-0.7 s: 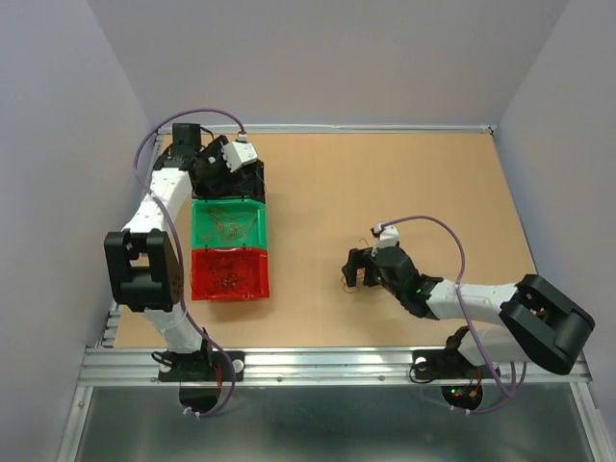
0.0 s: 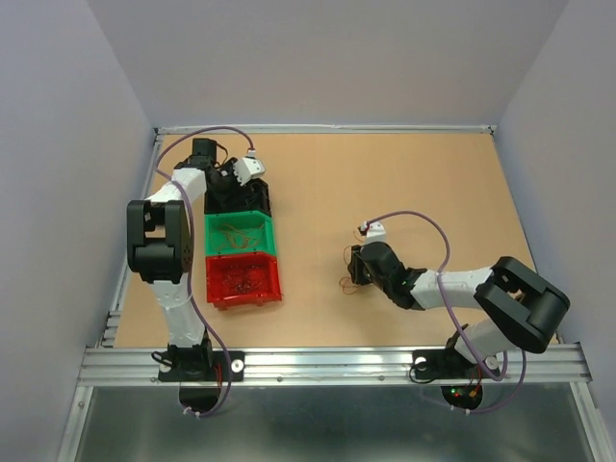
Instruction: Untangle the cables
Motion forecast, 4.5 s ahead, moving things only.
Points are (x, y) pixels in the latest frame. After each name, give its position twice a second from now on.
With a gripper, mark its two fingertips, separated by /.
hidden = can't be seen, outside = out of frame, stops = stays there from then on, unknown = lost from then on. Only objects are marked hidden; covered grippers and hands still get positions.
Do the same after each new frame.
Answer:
black bin: (237, 196) (264, 196) (273, 201) (277, 205) (280, 203) (284, 203) (294, 202) stops
green bin: (240, 234) (265, 234) (273, 238) (278, 242) (280, 242) (283, 242) (290, 242) stops
red bin: (244, 280) (266, 281) (275, 285) (279, 290) (281, 289) (282, 288) stops
thin orange cable: (350, 268) (324, 244) (302, 243) (285, 245) (280, 244) (282, 244) (289, 244) stops
robot's left gripper: (233, 187)/(242, 204) (257, 181)/(266, 201) (276, 191)/(284, 211) (273, 192)/(282, 212) (282, 174)/(293, 194) (271, 174)/(284, 191) (235, 180)/(256, 199) (211, 181)/(239, 197) (187, 200)/(221, 210) (185, 218)/(221, 228)
robot's right gripper: (347, 267)/(353, 266) (323, 244)/(323, 244) (286, 235)/(286, 235) (282, 244)/(282, 244) (280, 240)/(280, 240) (284, 239)/(285, 239) (284, 240)/(295, 234) (291, 234)/(316, 220) (361, 253)/(389, 245) (374, 260)/(400, 254)

